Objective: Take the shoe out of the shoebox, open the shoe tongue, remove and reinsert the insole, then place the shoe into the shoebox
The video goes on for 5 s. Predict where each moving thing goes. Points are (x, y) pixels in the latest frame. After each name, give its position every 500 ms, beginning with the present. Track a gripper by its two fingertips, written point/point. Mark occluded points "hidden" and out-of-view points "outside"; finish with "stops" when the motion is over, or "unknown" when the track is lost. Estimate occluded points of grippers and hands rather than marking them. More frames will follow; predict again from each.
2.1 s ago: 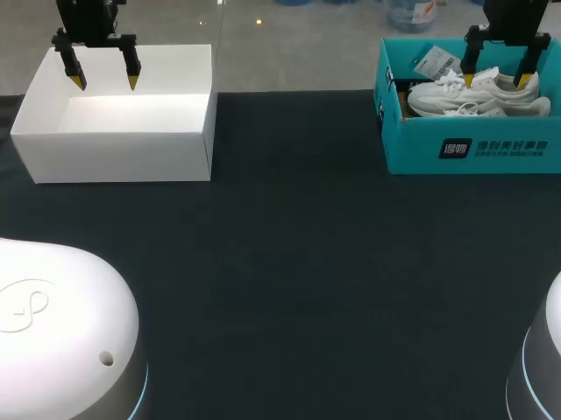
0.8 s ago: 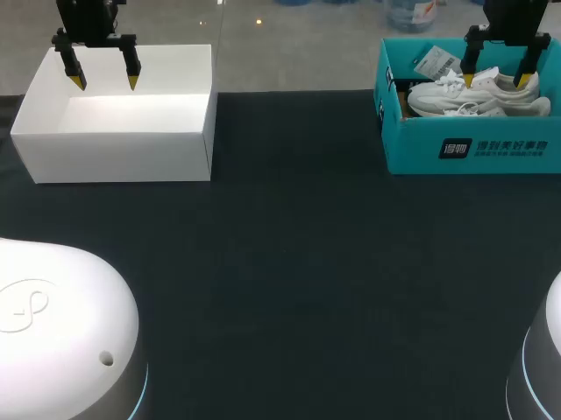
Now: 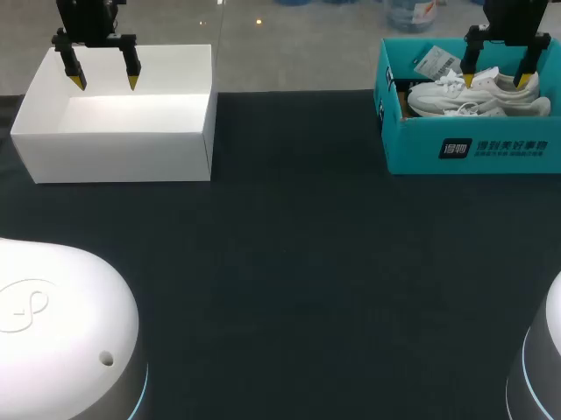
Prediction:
robot's right gripper: (469, 87)/(513, 86) (469, 87)/(513, 86) (469, 87)/(513, 86) (497, 92)/(543, 87) (522, 99)/outside (522, 99)/outside (529, 101)/outside (536, 99)/outside (534, 102)/outside (529, 106)/outside (525, 114)/outside

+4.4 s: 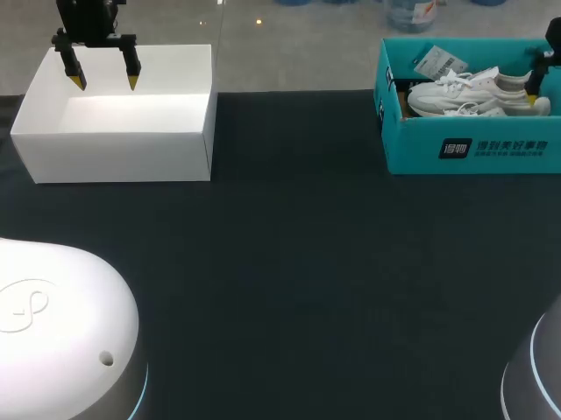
white sneaker: (479, 124) (479, 125) (479, 125) (484, 114) (497, 87) (509, 61) (510, 48) (505, 48) (493, 45) (422, 90) (368, 141)
robot's right gripper: (531, 106)/outside (527, 112)/outside (530, 116)/(555, 115) (546, 112)/(549, 112) outside outside outside outside outside (497, 52)/(501, 52) (449, 110)/(453, 110)

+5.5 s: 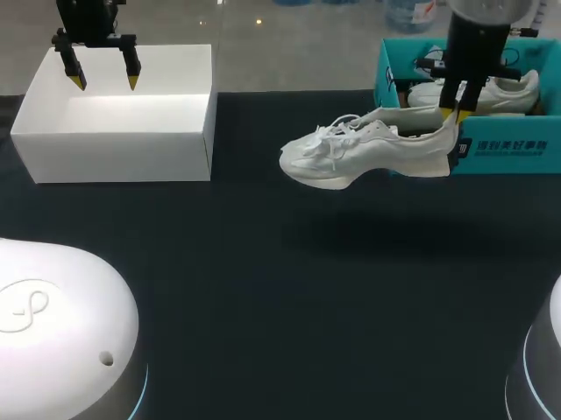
white sneaker: (369, 149) (359, 165) (346, 191) (337, 215) (328, 243) (322, 263) stops
robot's right gripper: (449, 120)/(454, 121) (441, 137)/(445, 138) (427, 176)/(431, 177) (424, 184)/(428, 185) (406, 226)/(410, 227) (396, 253)/(399, 254) (382, 238)/(410, 244) (392, 233)/(436, 225) (400, 238)/(439, 225) (455, 240)/(475, 209) (490, 253)/(498, 220)

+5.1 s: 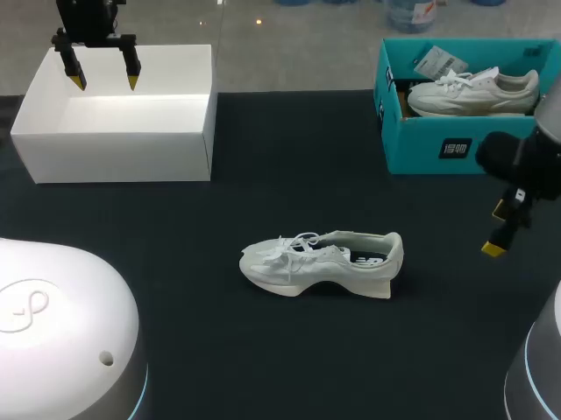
robot's right gripper: (489, 253)/(498, 220) (496, 245)/(503, 213) (523, 257)/(521, 220) (506, 275)/(504, 234) (487, 286)/(488, 246) (483, 278)/(483, 239) (466, 283)/(464, 242) (429, 284)/(426, 244) (411, 281)/(409, 242) (393, 284)/(391, 245) (383, 291)/(382, 252)

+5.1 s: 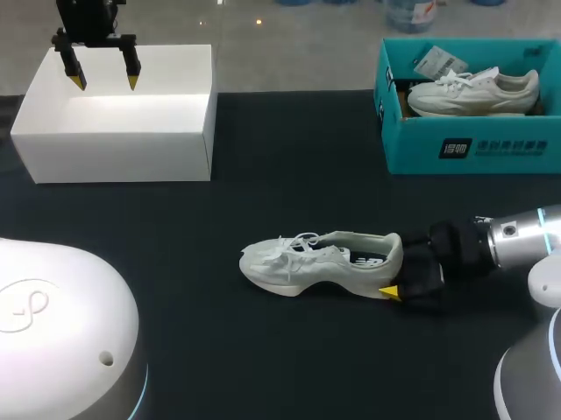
robot's left gripper: (87, 88)/(131, 88) (87, 88)/(131, 88) (95, 89)/(139, 89) (131, 131)/(177, 139) (122, 142)/(170, 150) (176, 181)/(225, 187) (251, 219)/(300, 228) (287, 237)/(336, 247) (299, 235)/(345, 244) (305, 247)/(349, 258) (313, 236)/(329, 240)

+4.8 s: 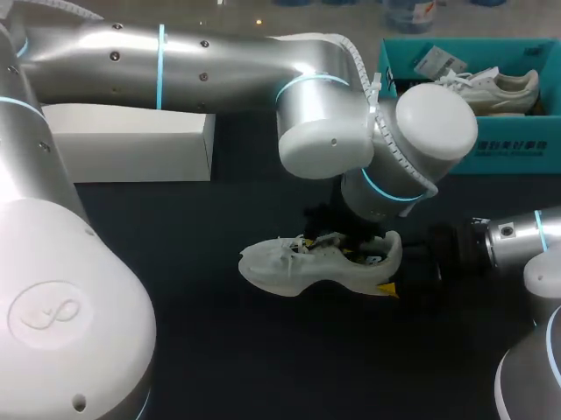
robot's left gripper: (309, 243)/(339, 251) (299, 222)/(302, 222) (283, 225)/(299, 228) (286, 237)/(329, 243) (306, 232)/(324, 234) (284, 227)/(286, 227) (266, 234)/(269, 234) (272, 206)/(296, 210) (256, 184)/(294, 207) (270, 186)/(286, 220) (321, 218)/(316, 249)

